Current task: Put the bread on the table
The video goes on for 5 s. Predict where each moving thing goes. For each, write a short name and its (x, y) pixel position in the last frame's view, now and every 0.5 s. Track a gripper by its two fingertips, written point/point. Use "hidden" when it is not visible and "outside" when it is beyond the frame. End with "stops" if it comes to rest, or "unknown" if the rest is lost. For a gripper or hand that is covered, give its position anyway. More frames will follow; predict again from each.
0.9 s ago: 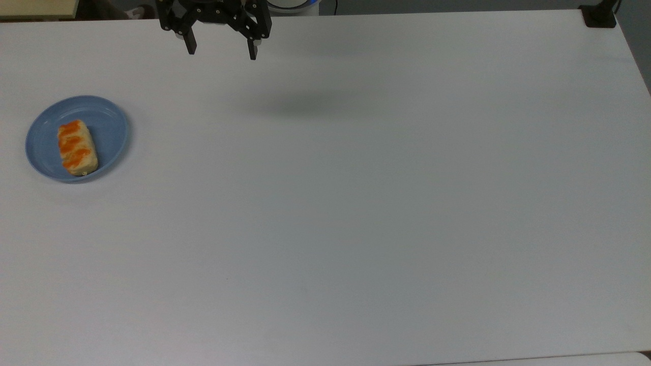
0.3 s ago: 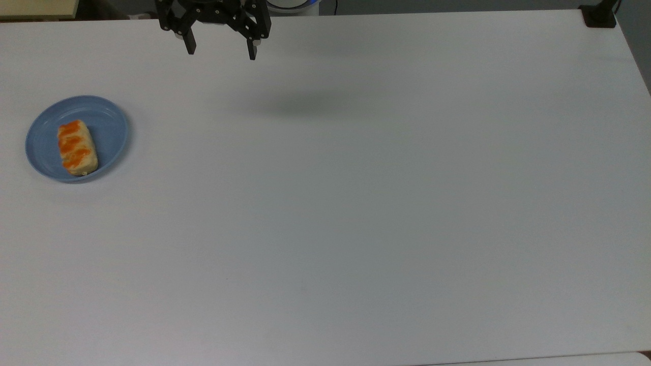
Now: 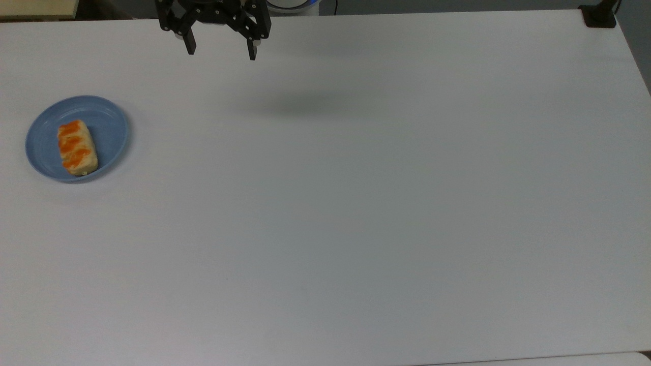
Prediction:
gripper: (199, 58)/(253, 60) (199, 58)/(253, 60) (198, 58)/(253, 60) (198, 58)/(253, 60) (200, 57)/(254, 58) (195, 55)/(249, 58) (175, 56)/(230, 55) (99, 63)/(152, 55) (78, 127)/(127, 123) (67, 151)/(114, 151) (76, 155)/(111, 155)

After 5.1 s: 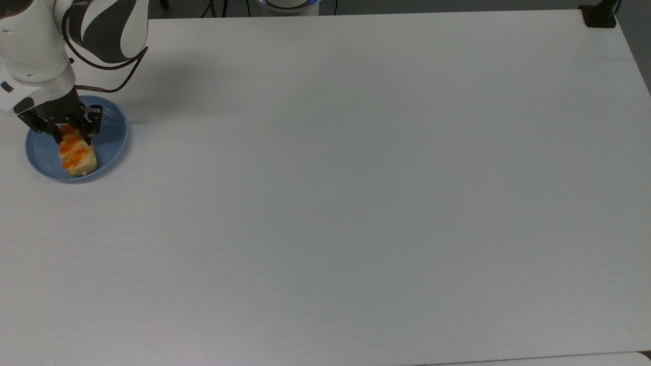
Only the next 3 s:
golden bread roll: (76, 147) (117, 130) (234, 152) (288, 174) stops
gripper: (82, 156)/(107, 156) (107, 128)/(132, 127) (239, 148)/(264, 148) (291, 174)/(315, 176) (278, 173)/(323, 177) (226, 79)/(277, 90) (193, 26)/(247, 34)

